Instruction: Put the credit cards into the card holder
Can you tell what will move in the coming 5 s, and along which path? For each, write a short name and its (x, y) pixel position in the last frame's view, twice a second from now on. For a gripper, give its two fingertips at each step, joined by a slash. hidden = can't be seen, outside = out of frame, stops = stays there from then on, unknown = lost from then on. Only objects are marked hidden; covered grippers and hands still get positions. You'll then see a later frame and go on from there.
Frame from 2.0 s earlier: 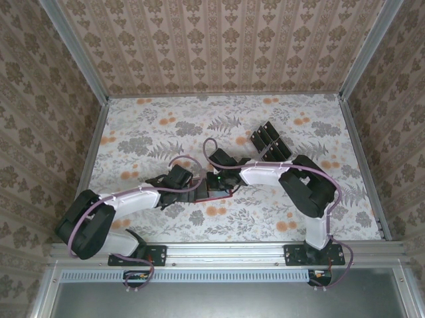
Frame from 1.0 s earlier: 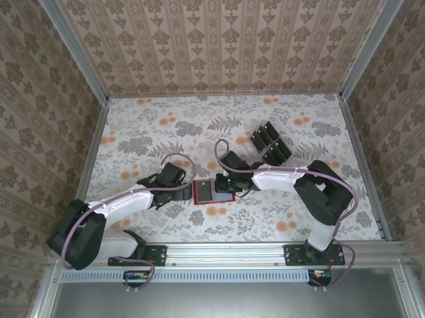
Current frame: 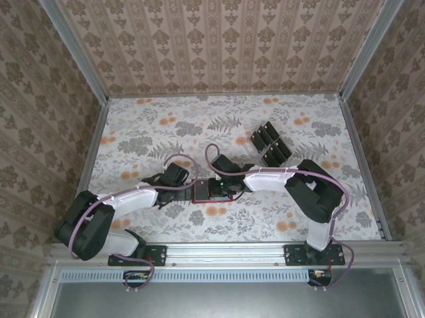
robot's left gripper: (164, 190)/(187, 191) (165, 190)/(187, 191) (165, 190)/(187, 191) (167, 187)/(190, 188) (175, 190)/(197, 191) (181, 191)/(203, 194) (178, 189)/(200, 191) (173, 187)/(196, 188) stops
robot's right gripper: (211, 192)/(211, 192) (208, 192)/(209, 192) (207, 193)/(208, 193) (212, 182)/(221, 181) (215, 188)/(224, 187) (210, 186)/(219, 185) (211, 184)/(221, 184) (217, 198)/(226, 199) (217, 199)/(225, 200) (214, 197)/(222, 198) (207, 194)/(215, 194)

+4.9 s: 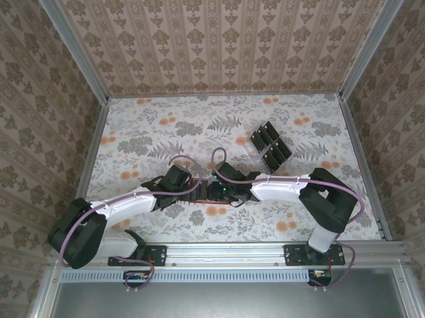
black credit card: (270, 161) hidden hidden (270, 161) (270, 161) (270, 161) (270, 161) (270, 161) (267, 159) (255, 158) (233, 168)
robot's left gripper: (173, 188)/(195, 189) (160, 188)/(183, 187) (159, 188)/(182, 187) (163, 188)/(187, 187) (167, 185)/(190, 185) stops
robot's right gripper: (209, 195)/(217, 195) (192, 189)/(202, 190) (192, 187)/(202, 188) (234, 153)/(245, 153) (269, 158)/(279, 156) (270, 161)/(276, 160) (269, 160)/(273, 159) (268, 159)/(271, 158) (267, 158)/(267, 158) (263, 150)/(264, 150) (227, 172)/(228, 172)

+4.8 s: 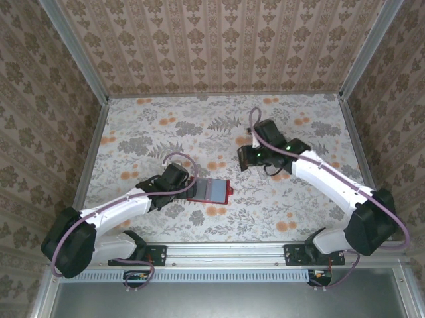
black credit card: (199, 189) (199, 189) (198, 189) (205, 187) (207, 188) (205, 189) hidden hidden hidden hidden hidden
black credit card: (243, 159) (219, 181) (212, 188) (220, 185) (221, 184) (220, 185) (219, 185) (218, 185) stops
robot's left gripper: (167, 185)/(190, 185) (166, 185)/(190, 186) (166, 184)/(190, 185) (166, 184)/(190, 184) (172, 184)/(195, 186) (184, 182)/(206, 186) (178, 187)/(201, 192) stops
robot's right gripper: (245, 156)/(245, 156) (216, 180)/(217, 180) (214, 186)/(215, 186) (223, 181)/(223, 181) (223, 179)/(223, 179) (224, 182)/(225, 182) (224, 183)/(225, 183) (224, 182)/(225, 182) (221, 177)/(221, 178) (219, 181)/(219, 181) (219, 182)/(219, 182)

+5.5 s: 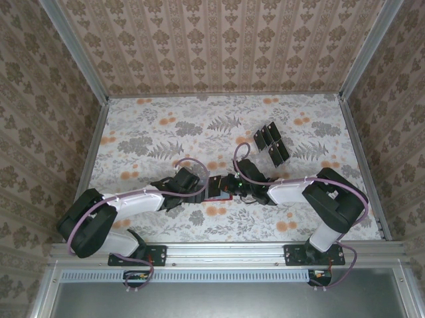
black credit card: (214, 186) (214, 187) (215, 187) (215, 187) (215, 187) (214, 188) (211, 189) (206, 189) (204, 189) (203, 190) (199, 190)
robot's left gripper: (176, 190)/(199, 192) (176, 190)/(199, 192) (176, 190)/(199, 192) (176, 190)/(199, 192) (176, 190)/(199, 192) (176, 190)/(199, 192) (176, 190)/(199, 192) (176, 190)/(198, 192) (162, 192)/(185, 191) (161, 194)/(184, 194) (162, 195)/(185, 195)
robot's right gripper: (220, 184)/(221, 184) (220, 186)/(221, 186) (222, 186)/(222, 186) (222, 185)/(222, 185) (221, 186)/(221, 186) (220, 187)/(220, 187) (218, 188)/(218, 188) (212, 188)/(212, 188) (211, 189)/(211, 189) (210, 188)/(211, 188) (207, 189)/(207, 189)

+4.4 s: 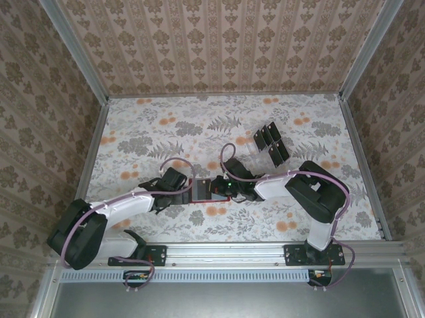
black credit card: (204, 189) (200, 190) (197, 190) (197, 191) (197, 191) (197, 191) (196, 191) (193, 191) stops
robot's left gripper: (161, 194)/(184, 194) (162, 195)/(185, 195) (163, 194)/(186, 195) (162, 194)/(185, 194) (158, 193)/(181, 191) (158, 195)/(181, 193) (158, 195)/(181, 193) (158, 195)/(181, 193) (158, 195)/(181, 192) (155, 190)/(177, 185) (161, 191)/(183, 188)
robot's right gripper: (210, 188)/(211, 189) (208, 189)/(208, 189) (203, 188)/(203, 188) (202, 186)/(209, 186) (207, 186)/(207, 186) (207, 189)/(208, 189) (205, 189)/(206, 189) (202, 190)/(202, 190) (200, 191)/(201, 191) (199, 188)/(203, 188) (207, 184)/(215, 182)

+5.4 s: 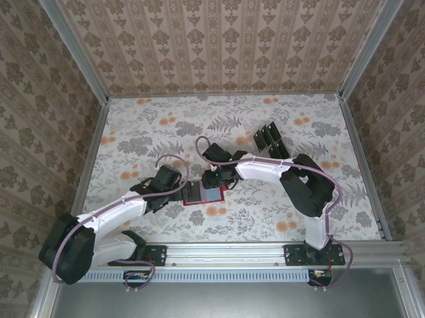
robot's left gripper: (163, 190)/(186, 188) (166, 190)/(189, 189) (177, 190)/(199, 193) (182, 188)/(204, 193) (179, 191)/(201, 195) (179, 191)/(201, 195) (179, 191)/(201, 195) (175, 190)/(198, 193) (160, 190)/(184, 190) stops
robot's right gripper: (207, 184)/(216, 182) (202, 186)/(212, 184) (199, 185)/(208, 184) (198, 185)/(207, 184) (198, 185)/(207, 184) (199, 179)/(209, 179) (206, 182)/(216, 182) (197, 186)/(208, 186) (185, 182)/(196, 183) (181, 186)/(192, 185) (192, 170)/(203, 171)

